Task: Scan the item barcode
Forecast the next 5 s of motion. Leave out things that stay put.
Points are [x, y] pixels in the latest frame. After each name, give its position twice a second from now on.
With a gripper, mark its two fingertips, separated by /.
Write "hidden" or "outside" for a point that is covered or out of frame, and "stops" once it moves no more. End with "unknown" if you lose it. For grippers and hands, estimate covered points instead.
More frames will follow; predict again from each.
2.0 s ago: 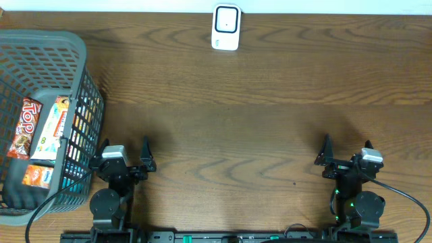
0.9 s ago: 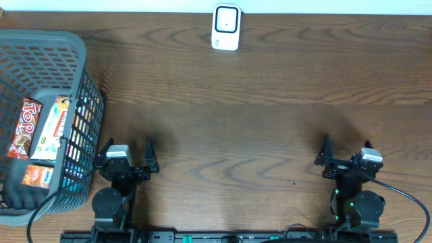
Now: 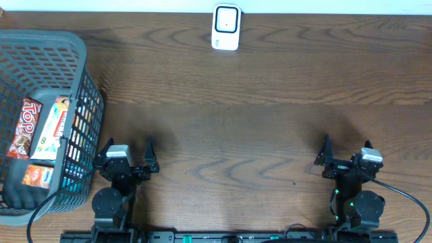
large yellow and white wipes pack: [59, 130] [59, 130] [59, 130] hidden hidden [59, 130] [59, 130] [59, 130] [58, 127] [43, 104] [77, 80]
robot's left gripper: [113, 139]/[149, 138] [113, 139]/[148, 138] [131, 125]/[167, 140] [112, 76]/[154, 90] [105, 63]/[148, 67] [7, 118]/[32, 77] [22, 153]/[37, 116] [57, 167]/[71, 135] [68, 153]/[73, 139] [34, 124]/[35, 123] [73, 81]/[73, 80]

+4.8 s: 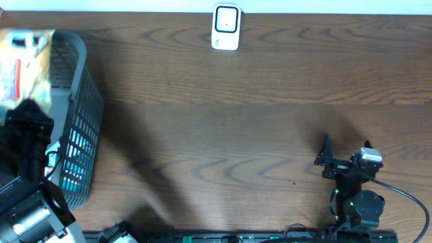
large yellow and white wipes pack: [23, 72] [159, 94] [223, 119] [246, 140] stops
small teal packet: [59, 152] [59, 152] [59, 152] [59, 152] [59, 152] [59, 152] [59, 152] [59, 152] [62, 146] [65, 146] [68, 146]
red Top chocolate bar: hidden [25, 128] [25, 128] [25, 128] hidden [25, 128] [25, 128] [25, 128] [26, 130] [32, 129] [37, 127]
robot's left gripper: [29, 103]/[30, 102] [152, 103]/[153, 102] [227, 141]/[229, 141] [215, 138]/[239, 138] [80, 58]/[124, 43] outside [47, 178]/[34, 145] [59, 190]/[43, 162] [77, 200]/[62, 175] [77, 199]/[64, 175] [70, 195]/[64, 175]

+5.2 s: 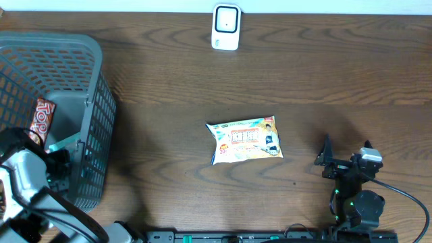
blue Listerine bottle: hidden hidden [70, 99] [194, 119] [197, 140] stops
small teal packet: [69, 146] [69, 147] [70, 148] [70, 148] [70, 148] [70, 148] [70, 148] [70, 148] [70, 147] [71, 145] [58, 122]
robot's left gripper: [71, 188]/[67, 167] [26, 149]/[19, 124] [56, 69]/[46, 48] [180, 118]/[202, 110] [185, 138]/[205, 135] [179, 104]/[214, 101] [3, 100]/[37, 60] [45, 152]/[56, 117] [74, 160]/[80, 133] [76, 145]/[77, 136] [55, 131]/[57, 120]

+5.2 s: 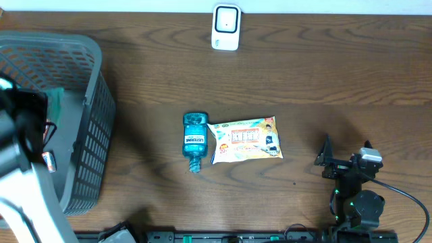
small teal packet: [49, 108] [132, 89] [234, 110] [234, 106] [233, 103] stops
robot's left gripper: [32, 106]/[33, 94] [138, 90]/[145, 84] [232, 113]/[242, 111] [257, 107]/[268, 103] [227, 96]/[235, 84] [218, 84]/[238, 69] [78, 67]/[107, 38] [21, 164]/[17, 122] [29, 172]/[25, 139] [41, 181]/[40, 151] [40, 183]/[40, 161]

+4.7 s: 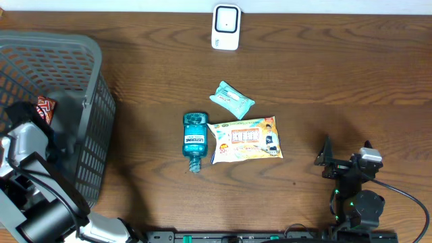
small orange packet: hidden hidden hidden hidden hidden [205, 92] [209, 98] [213, 105] [215, 109] stops
robot's left gripper: [44, 188]/[42, 158] [40, 179]/[41, 165] [48, 166]/[49, 156] [22, 115]/[23, 105] [102, 80]/[105, 74] [197, 99]/[206, 95] [210, 108]/[219, 104] [206, 93]/[225, 85] [107, 68]/[137, 54] [4, 130]/[21, 95] [9, 143]/[28, 118]

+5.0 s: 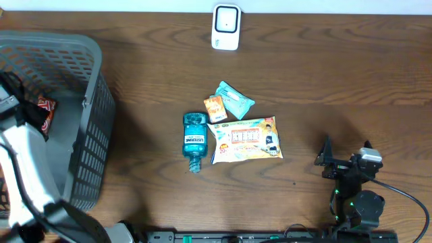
red Top chocolate bar: [39, 126] hidden hidden [39, 119] [36, 110] [42, 93] [84, 78] [181, 68] [270, 86] [297, 129] [294, 128]
robot's left gripper: [9, 143]/[28, 118] [23, 134]/[47, 119] [42, 126]/[52, 119] [54, 125]/[54, 124] [35, 112]/[36, 111] [38, 93]/[39, 92] [85, 67]/[86, 66] [187, 71]/[189, 71] [275, 85]/[275, 84] [302, 126]/[303, 126] [278, 131]/[304, 117]

